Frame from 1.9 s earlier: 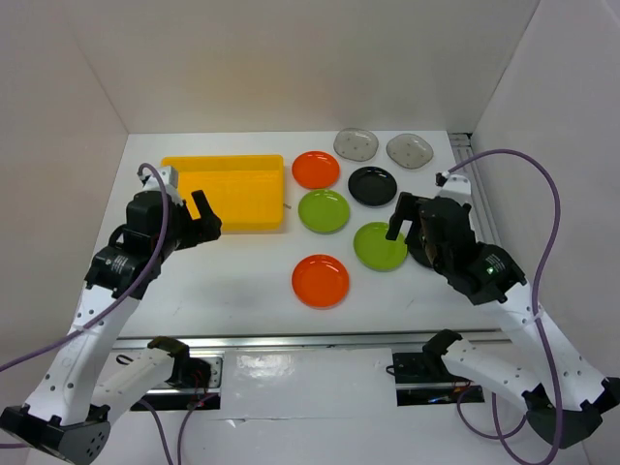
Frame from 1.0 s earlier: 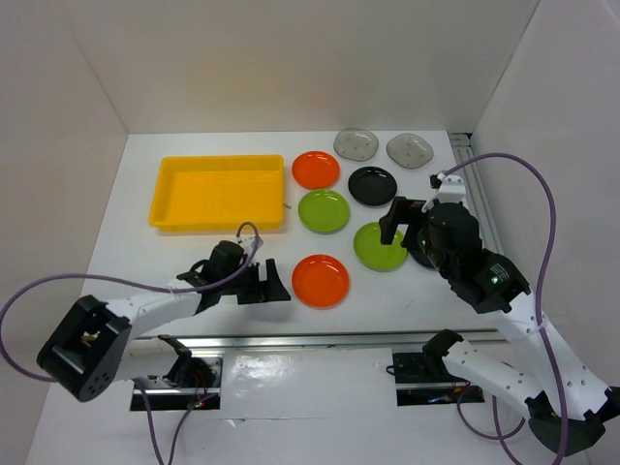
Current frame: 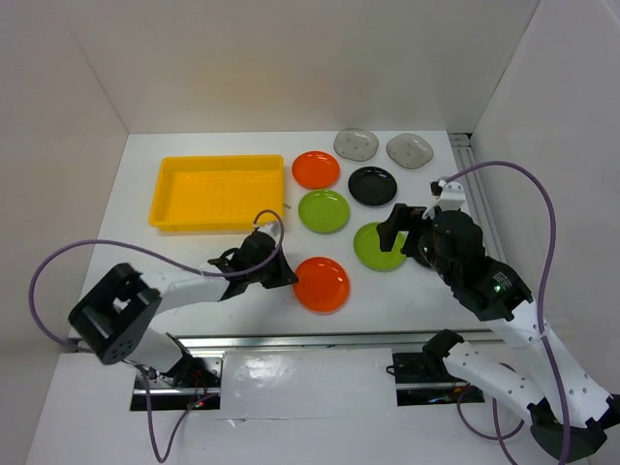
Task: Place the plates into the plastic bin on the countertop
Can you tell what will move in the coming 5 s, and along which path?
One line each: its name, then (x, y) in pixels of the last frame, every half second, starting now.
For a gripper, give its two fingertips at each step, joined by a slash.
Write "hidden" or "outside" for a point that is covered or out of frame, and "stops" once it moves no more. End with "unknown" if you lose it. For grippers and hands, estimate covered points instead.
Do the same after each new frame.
orange plate: (322, 285) (246, 196) (228, 184) (234, 198) stops
green plate: (381, 246) (381, 246) (381, 246) (381, 246) (381, 246) (381, 246) (380, 246) (371, 245) (267, 127) (227, 193) (235, 196)
robot's left gripper: (297, 278)/(297, 278) (224, 173)/(224, 173) (209, 201)/(209, 201) (205, 201)/(220, 184) (281, 203)/(306, 197) (333, 258)/(357, 256) (354, 245)/(370, 242) (346, 238)/(346, 238) (242, 133)/(242, 133) (205, 199)/(205, 199) (210, 201)/(220, 189)
robot's right gripper: (379, 225)/(415, 226) (371, 225)/(406, 225) (362, 226)/(396, 224) (359, 229)/(393, 227) (361, 229)/(394, 227) (374, 222)/(407, 221) (384, 222)/(419, 222) (387, 223)/(422, 224) (383, 225)/(418, 225) (376, 229)/(410, 227) (374, 229)/(408, 228)

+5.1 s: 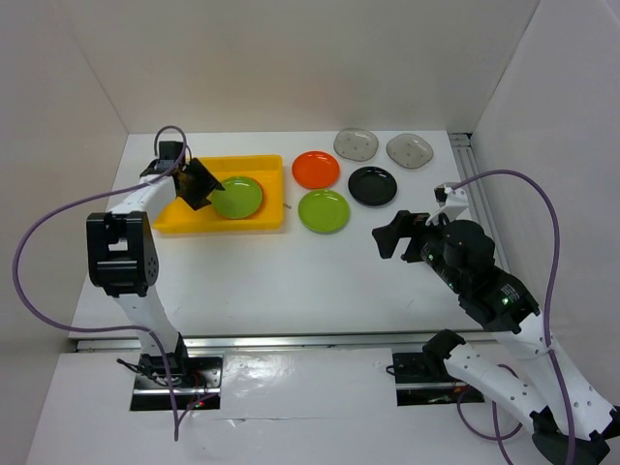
black plate: hidden hidden (443, 245) (443, 245) (443, 245) (443, 245) (443, 248) (355, 150) (221, 147) (230, 180) (237, 193)
robot's left gripper: (210, 202)/(223, 188) (248, 165)/(273, 152) (371, 235)/(395, 233) (404, 237)/(424, 235) (410, 238)/(425, 235) (414, 240)/(423, 239) (421, 246)/(421, 246) (346, 166)/(347, 166) (193, 174)/(193, 173) (210, 190)/(210, 190) (207, 202)/(222, 186)
robot's right gripper: (374, 229)/(408, 228) (374, 227)/(408, 226) (446, 194)/(479, 204) (437, 199)/(471, 207) (436, 203)/(471, 211) (433, 207)/(467, 215) (433, 210)/(467, 218) (430, 214)/(463, 222) (403, 214)/(435, 220) (392, 216)/(424, 221) (390, 216)/(421, 222)

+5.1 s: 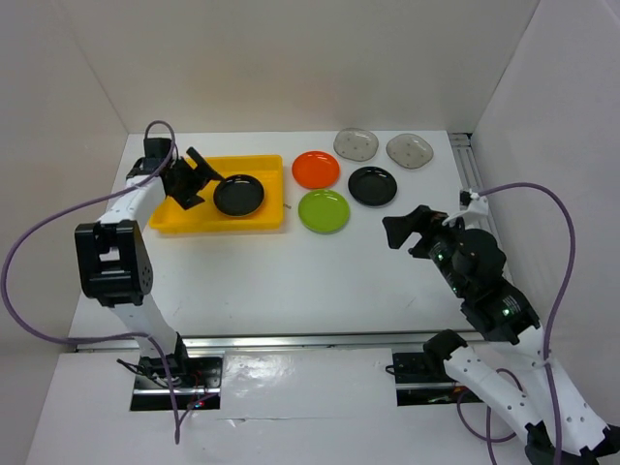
green plate: (324, 211) (324, 211) (324, 211) (324, 211) (324, 223) (314, 242) (311, 244) (248, 174) (235, 178) (239, 192) (239, 193)
robot's left gripper: (205, 198)/(223, 178) (198, 172)/(225, 159) (195, 210)/(223, 200) (197, 218)/(225, 209) (213, 221)/(238, 213) (266, 237)/(289, 235) (287, 238)/(288, 238) (222, 172)/(223, 171) (215, 184)/(216, 183) (205, 187)/(220, 169) (209, 185)/(231, 168)
robot's right gripper: (384, 217)/(415, 222) (352, 232)/(380, 239) (341, 216)/(363, 224) (345, 210)/(349, 212) (361, 224)/(361, 224) (341, 233)/(341, 233) (334, 237)/(341, 237) (338, 254)/(361, 258) (337, 261)/(360, 263) (342, 255)/(366, 260) (387, 204)/(407, 221)

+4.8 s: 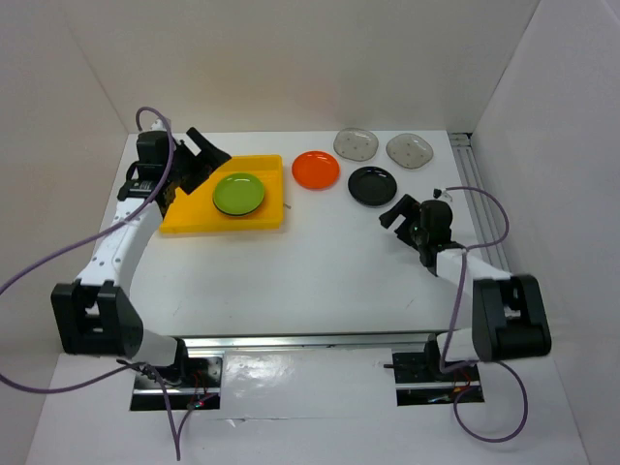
black plate: (372, 186) (372, 186) (372, 196) (343, 210) (298, 196) (252, 177) (237, 183) (237, 192) stops
orange plate: (316, 170) (316, 170) (316, 170) (316, 170) (316, 170) (316, 170) (316, 170) (316, 170) (316, 170) (316, 176) (309, 214)
robot's left gripper: (207, 175)/(228, 156) (211, 200)/(235, 186) (223, 209)/(247, 196) (287, 224)/(309, 220) (309, 220)/(312, 220) (243, 185)/(243, 185) (217, 188)/(217, 188) (203, 172)/(223, 151) (200, 212)/(224, 195) (209, 225)/(232, 209) (241, 221)/(262, 211)
robot's right gripper: (381, 217)/(403, 233) (385, 183)/(399, 195) (393, 202)/(393, 202) (368, 208)/(368, 208) (359, 222)/(359, 222) (353, 230)/(372, 236) (354, 247)/(374, 252) (343, 228)/(364, 237) (332, 169)/(348, 180) (334, 174)/(334, 174) (339, 216)/(339, 216)

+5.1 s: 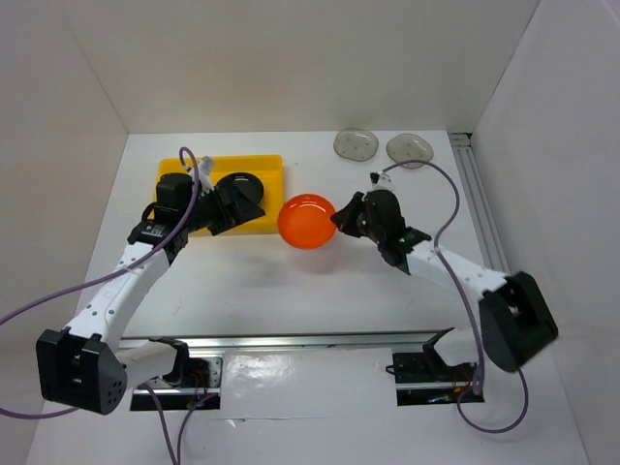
orange plate: (307, 221) (300, 237) (226, 175) (224, 183) (229, 188) (236, 191) stops
clear gray plate: (356, 144) (356, 144) (356, 144) (356, 144) (356, 144) (356, 144) (354, 143) (352, 142) (314, 180) (274, 219) (264, 229)
robot's left gripper: (243, 221)/(264, 212) (277, 228)/(277, 228) (209, 180)/(209, 180) (202, 193)/(202, 193) (211, 191)/(229, 172) (194, 187)/(219, 168) (211, 221)/(237, 210) (213, 219)/(238, 209) (227, 221)/(250, 213) (233, 228)/(255, 220) (245, 224)/(245, 224)
robot's right gripper: (336, 217)/(336, 217) (323, 224)/(323, 224) (325, 237)/(348, 240) (332, 254)/(355, 256) (336, 250)/(360, 255) (365, 201)/(381, 219) (362, 151)/(373, 168) (366, 160)/(366, 160) (354, 195)/(354, 195) (299, 219)/(299, 219) (289, 227)/(292, 228)

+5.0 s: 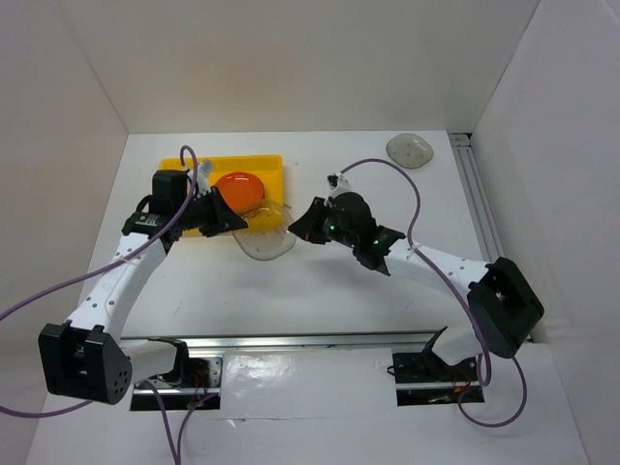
clear gray plate: (264, 230) (231, 191) (234, 183) (237, 190) stops
clear gray plate: (410, 151) (410, 151) (410, 151) (410, 151) (410, 151) (408, 150) (382, 171) (312, 203) (273, 228) (254, 209) (236, 193)
robot's left gripper: (245, 224)/(245, 224) (215, 195)/(215, 194) (213, 183)/(221, 174) (204, 176)/(225, 156) (198, 220)/(223, 205) (200, 223)/(226, 211) (206, 221)/(231, 210) (225, 225)/(244, 215) (230, 224)/(244, 217) (235, 223)/(235, 223) (221, 176)/(221, 176)
robot's right gripper: (289, 227)/(292, 227) (317, 226)/(343, 232) (323, 239)/(349, 244) (344, 223)/(369, 233) (392, 183)/(408, 205) (416, 159)/(422, 169) (405, 178)/(405, 178) (343, 202)/(343, 202) (292, 230)/(292, 230) (270, 226)/(299, 226) (319, 251)/(348, 255)

